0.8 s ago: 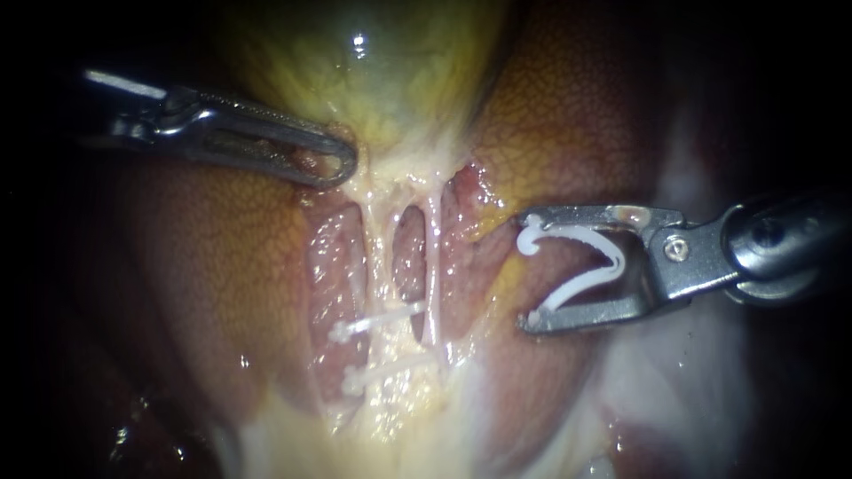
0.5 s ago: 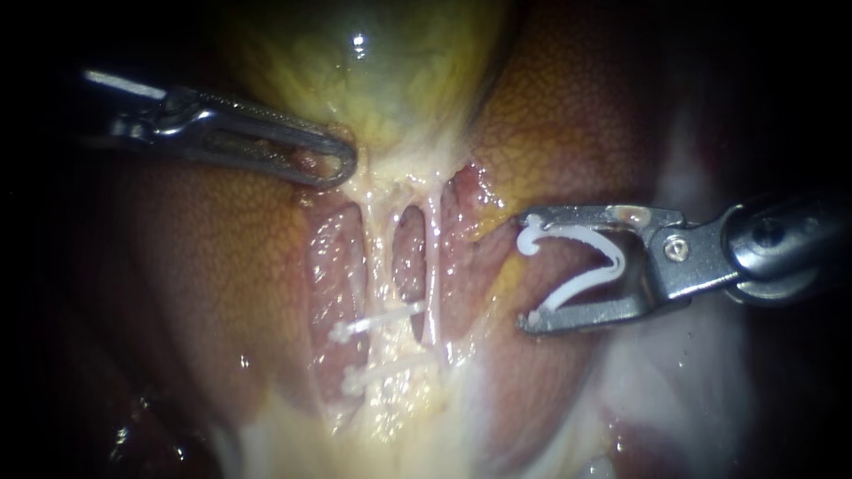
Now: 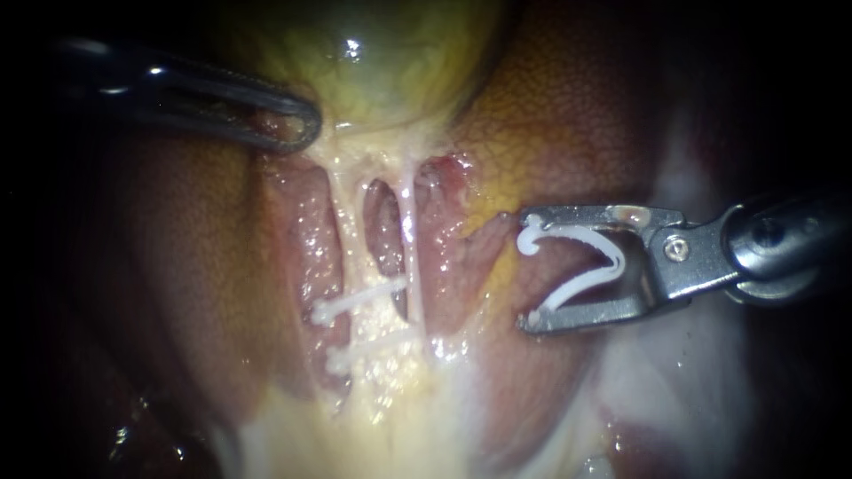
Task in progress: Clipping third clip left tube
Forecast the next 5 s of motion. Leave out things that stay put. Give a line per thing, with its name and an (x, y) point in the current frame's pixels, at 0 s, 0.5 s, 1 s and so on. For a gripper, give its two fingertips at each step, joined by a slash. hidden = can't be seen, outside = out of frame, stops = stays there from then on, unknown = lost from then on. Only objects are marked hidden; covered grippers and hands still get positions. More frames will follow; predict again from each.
white surgical clip: (571, 267) (563, 269) (539, 269) (498, 254) (471, 234) (446, 233) (421, 234) (403, 234) (377, 237) (350, 243) (335, 228)
left gripper: (321, 121)/(315, 134) (307, 116)/(301, 129) (299, 115)/(294, 129) (301, 122)/(296, 135) (303, 127)/(297, 140) stops
right gripper: (519, 217)/(520, 325) (511, 219)/(511, 327) (486, 224)/(489, 329) (445, 215)/(454, 313) (421, 197)/(431, 289) (396, 199)/(407, 290) (372, 203)/(380, 290) (357, 205)/(362, 286) (328, 210)/(337, 290) (297, 221)/(321, 298) (279, 205)/(302, 281)

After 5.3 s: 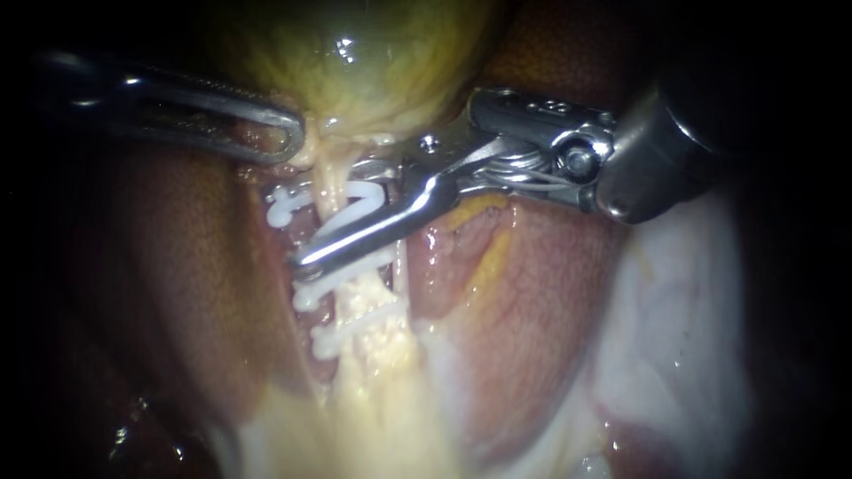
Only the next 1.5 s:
white surgical clip: (326, 218) (322, 212) (318, 202) (315, 198)
right gripper: (269, 196)/(290, 270) (264, 206)/(278, 253) (254, 209)/(258, 233) (250, 203)/(253, 230)

